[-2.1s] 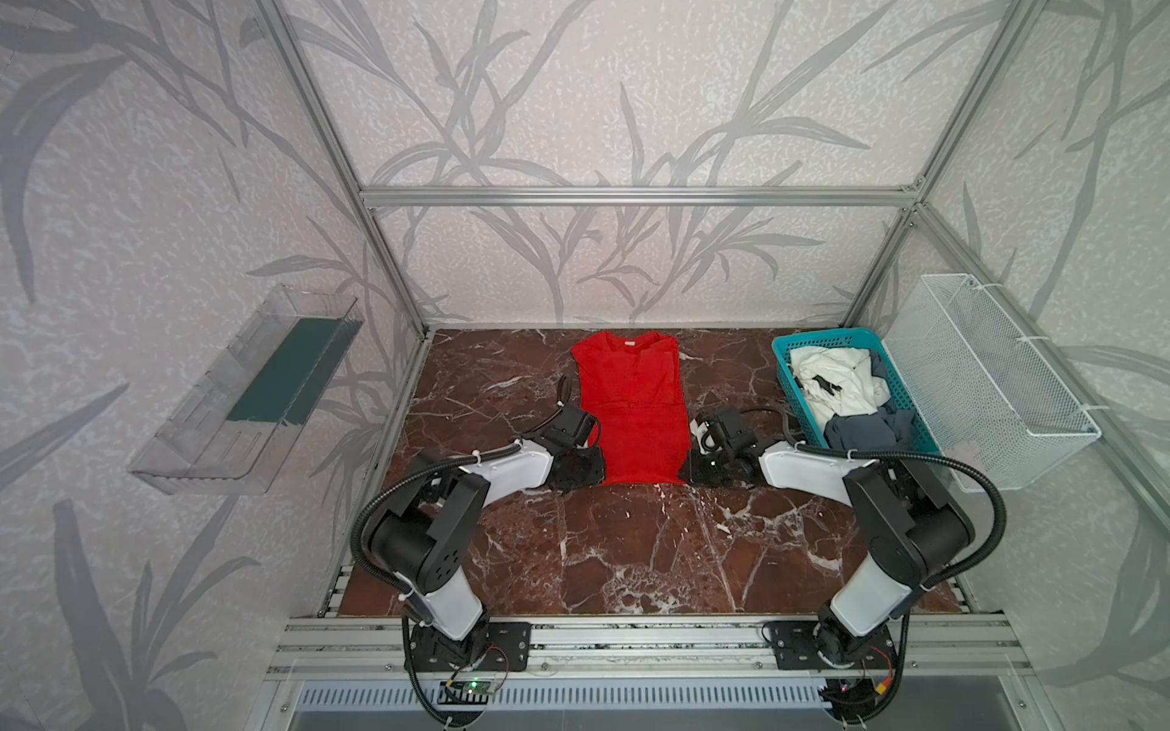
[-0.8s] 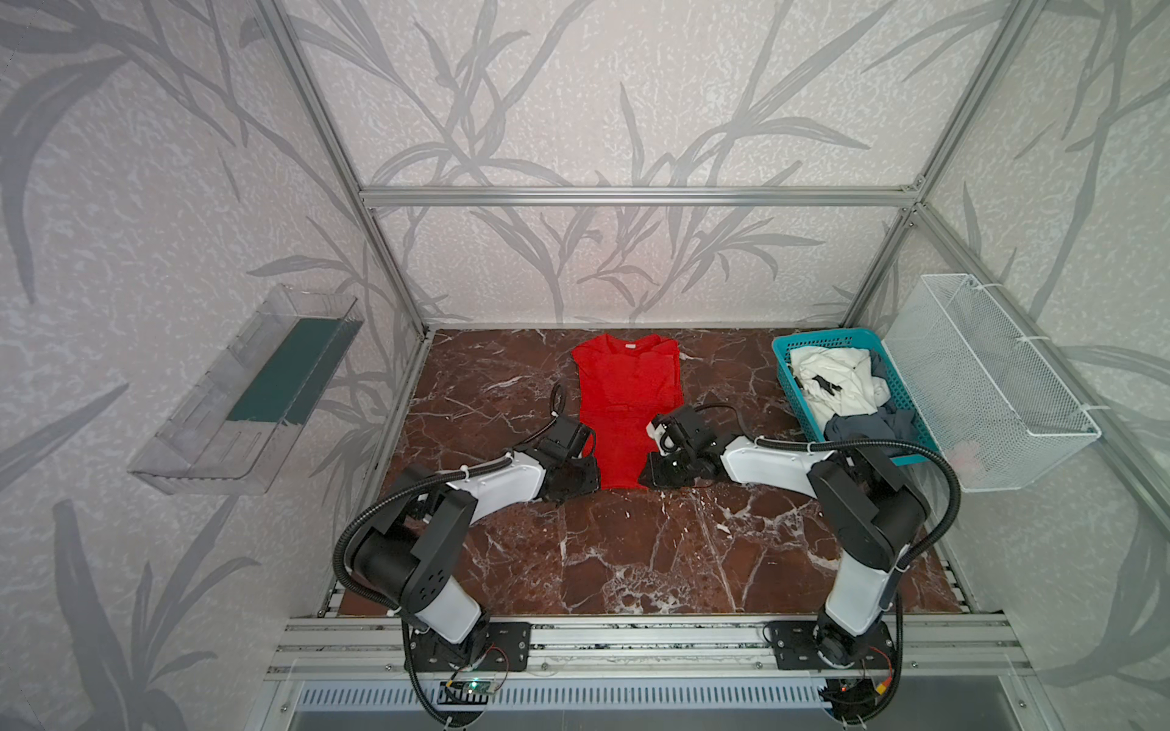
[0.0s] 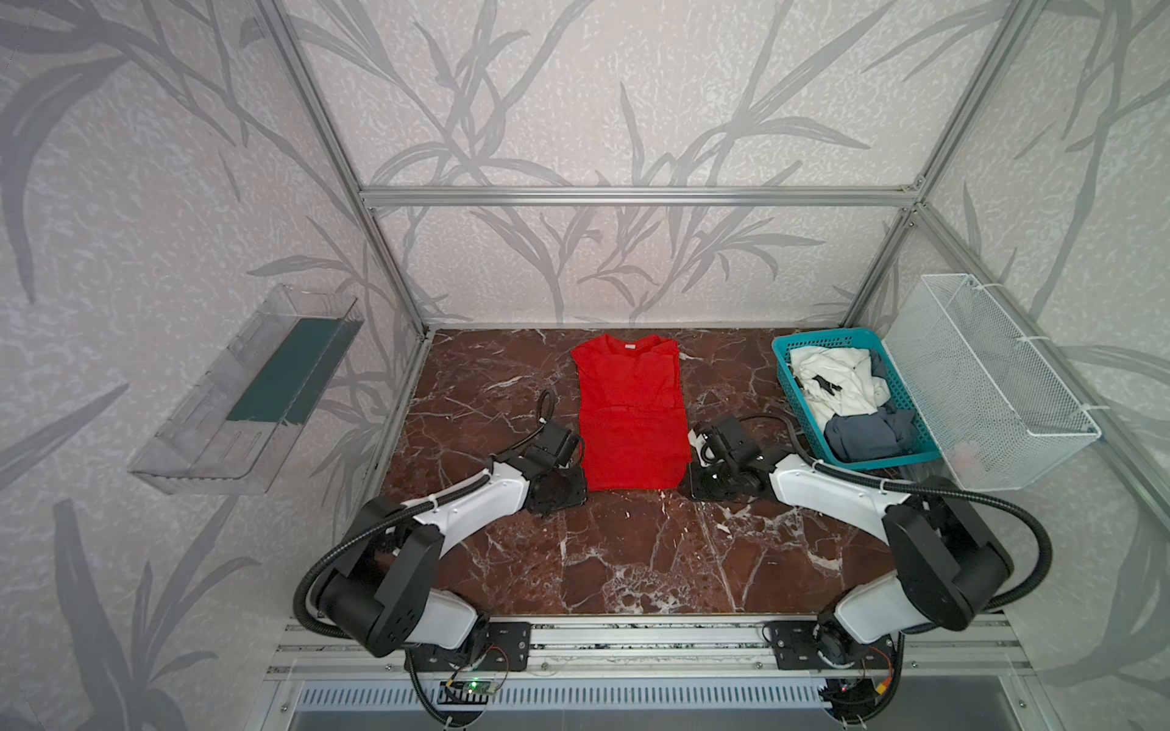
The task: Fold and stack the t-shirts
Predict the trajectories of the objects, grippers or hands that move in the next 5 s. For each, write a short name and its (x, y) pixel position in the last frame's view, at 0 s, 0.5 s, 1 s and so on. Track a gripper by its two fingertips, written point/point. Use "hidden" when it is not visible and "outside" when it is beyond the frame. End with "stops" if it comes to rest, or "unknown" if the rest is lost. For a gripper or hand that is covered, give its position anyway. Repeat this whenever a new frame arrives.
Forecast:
red t-shirt: (633, 413) (633, 413) (633, 413) (633, 413) (634, 430) (636, 445) (638, 459) (638, 443) (638, 442) (635, 430) (634, 428)
robot's left gripper: (573, 498)/(585, 495) (574, 498)/(586, 495) (580, 489)/(588, 487) (584, 488)/(584, 488) (582, 500)/(582, 500) (581, 538)/(581, 538) (582, 513)/(582, 513) (571, 446)/(571, 446) (577, 408)/(577, 408) (580, 389)/(580, 389) (572, 396)/(585, 392)
robot's right gripper: (679, 488)/(686, 488) (686, 488)/(705, 491) (686, 487)/(701, 490) (681, 482)/(689, 484) (693, 493)/(693, 493) (712, 527)/(713, 527) (721, 505)/(722, 505) (712, 434)/(713, 434) (700, 407)/(701, 407) (683, 392)/(683, 392) (677, 383)/(690, 386)

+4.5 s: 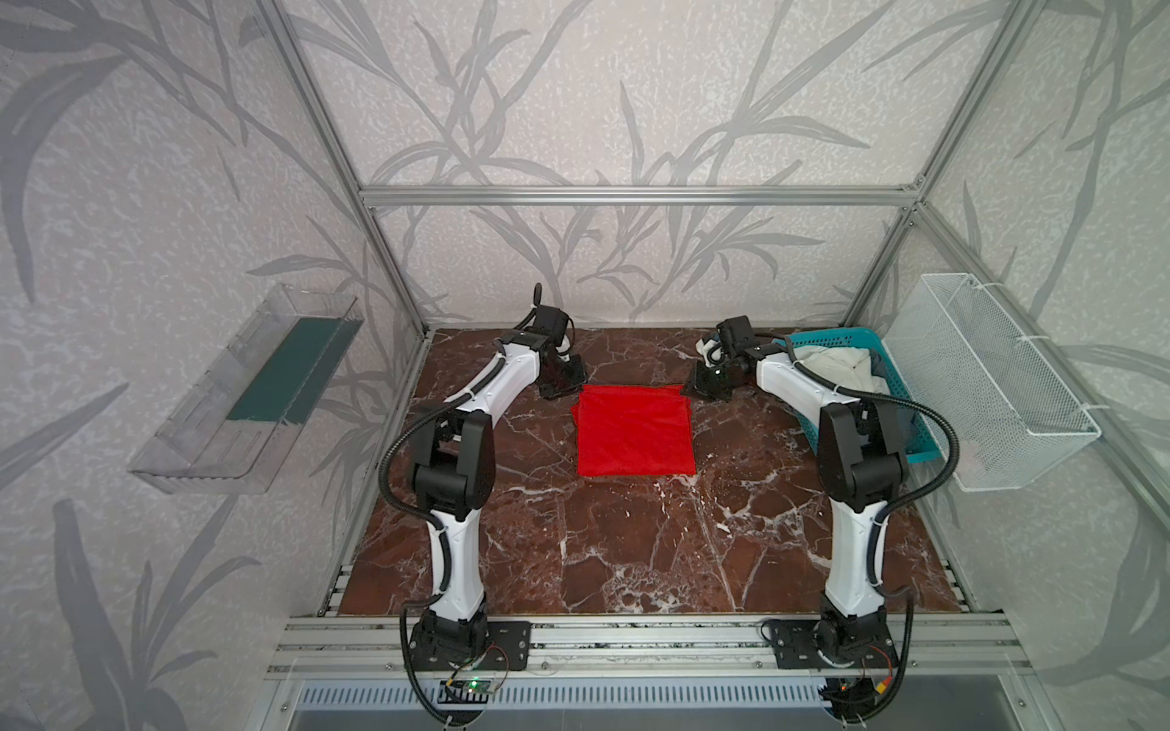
robot's left gripper: (580, 387)/(580, 387) (572, 396)/(585, 392) (580, 386)/(589, 383) (579, 389)/(582, 388) (586, 372)/(592, 370) (603, 391)/(608, 389) (602, 391)/(606, 389) (595, 395)/(600, 393) (598, 442)/(603, 440) (591, 459)/(596, 457) (626, 458)/(634, 457)
robot's right gripper: (682, 391)/(683, 391) (677, 382)/(690, 386) (673, 385)/(681, 387) (678, 390)/(681, 390) (667, 377)/(673, 378) (627, 384)/(632, 385) (652, 391)/(655, 392) (685, 395)/(689, 396) (659, 464)/(663, 465) (685, 478)/(690, 479) (687, 463)/(692, 464)

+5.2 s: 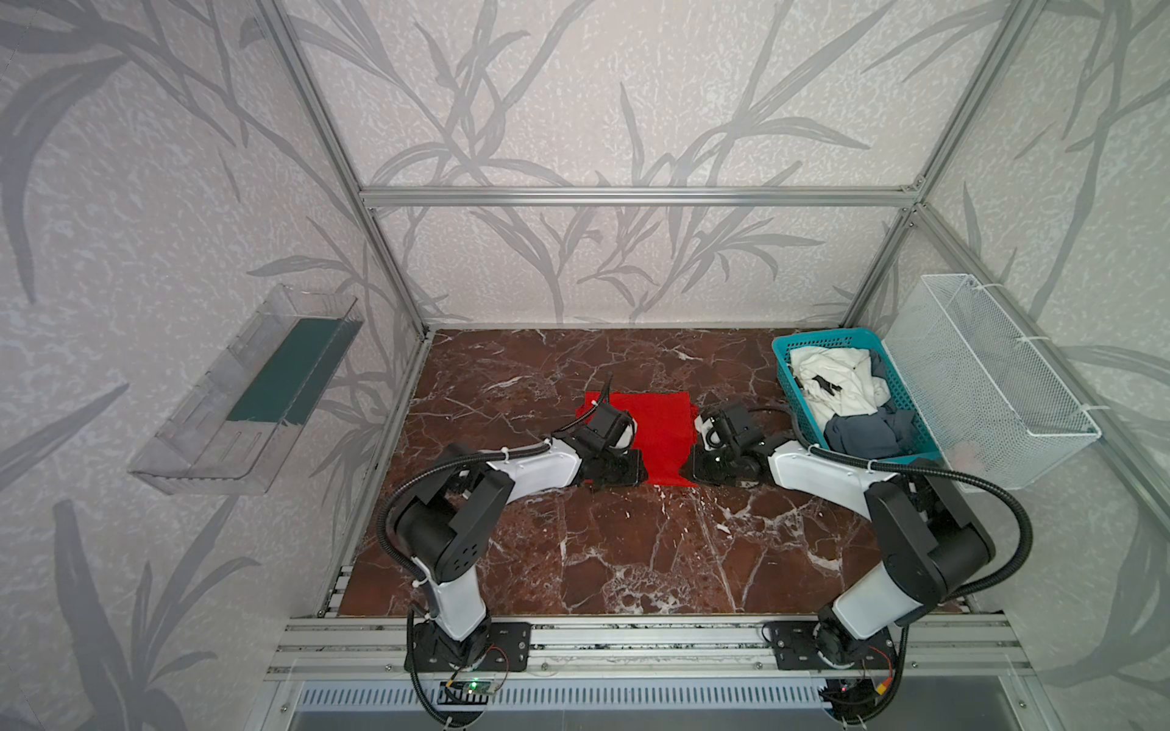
red t-shirt: (640, 439) (640, 440) (642, 440) (642, 440) (642, 440) (642, 440) (642, 436) (639, 427) (623, 414) (573, 380) (512, 371)
robot's left gripper: (638, 474)/(647, 474) (607, 483)/(617, 481) (571, 478)/(584, 475) (579, 432)/(596, 427) (576, 443)/(591, 436) (585, 442)/(600, 434) (603, 430)/(604, 430) (606, 399)/(606, 399) (597, 377)/(598, 377) (541, 348)/(542, 348) (478, 351)/(478, 351)
robot's right gripper: (681, 471)/(685, 472) (687, 480)/(692, 481) (694, 480)/(699, 481) (674, 424)/(680, 425) (682, 403)/(688, 405) (678, 401)/(683, 403) (679, 401)/(687, 404) (684, 418)/(716, 416) (664, 491)/(694, 480) (651, 490)/(684, 479) (630, 492)/(661, 484)

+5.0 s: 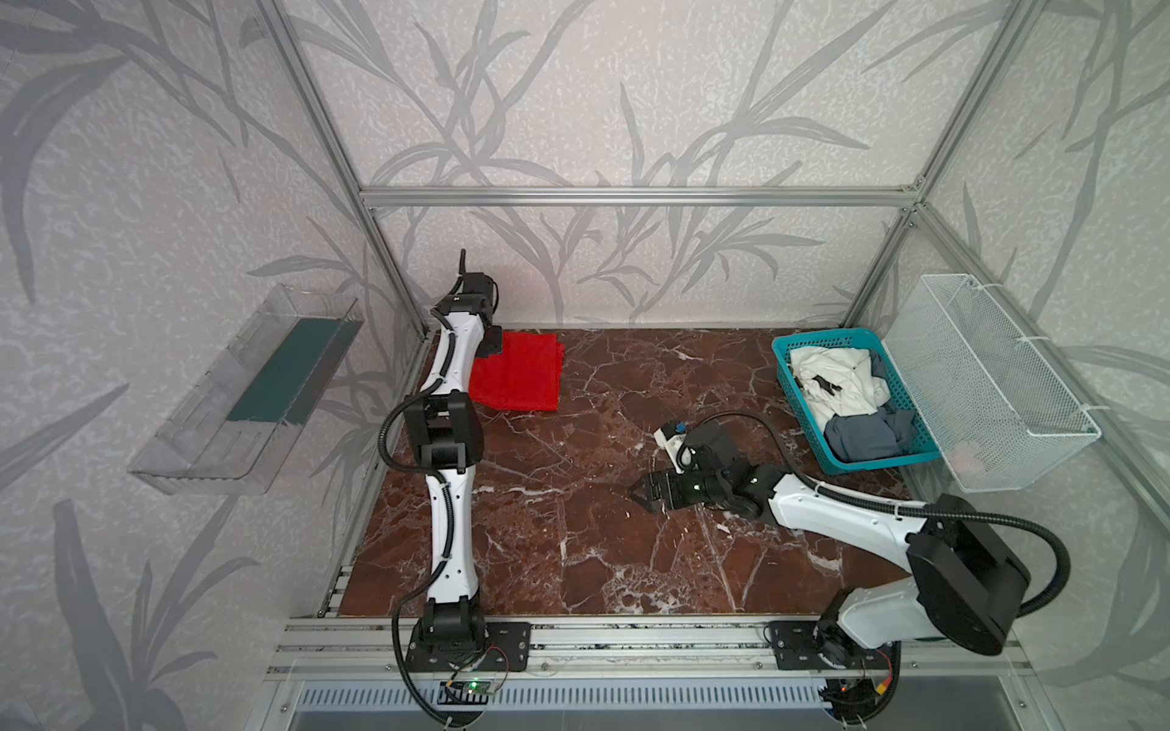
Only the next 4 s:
red t-shirt: (512, 371) (486, 372) stops
robot's left gripper: (478, 351)/(478, 351) (447, 356)/(450, 355) (433, 352)/(448, 350) (478, 378)/(496, 372) (535, 404)/(576, 399) (439, 466)/(488, 449) (442, 455)/(486, 442) (447, 435)/(491, 424) (448, 435)/(491, 423)
robot's right gripper: (630, 492)/(661, 484) (615, 488)/(645, 481) (614, 493)/(643, 486) (624, 491)/(655, 483) (691, 462)/(726, 456) (774, 466)/(823, 467) (770, 461)/(817, 462) (746, 426)/(789, 420) (744, 426)/(784, 419)

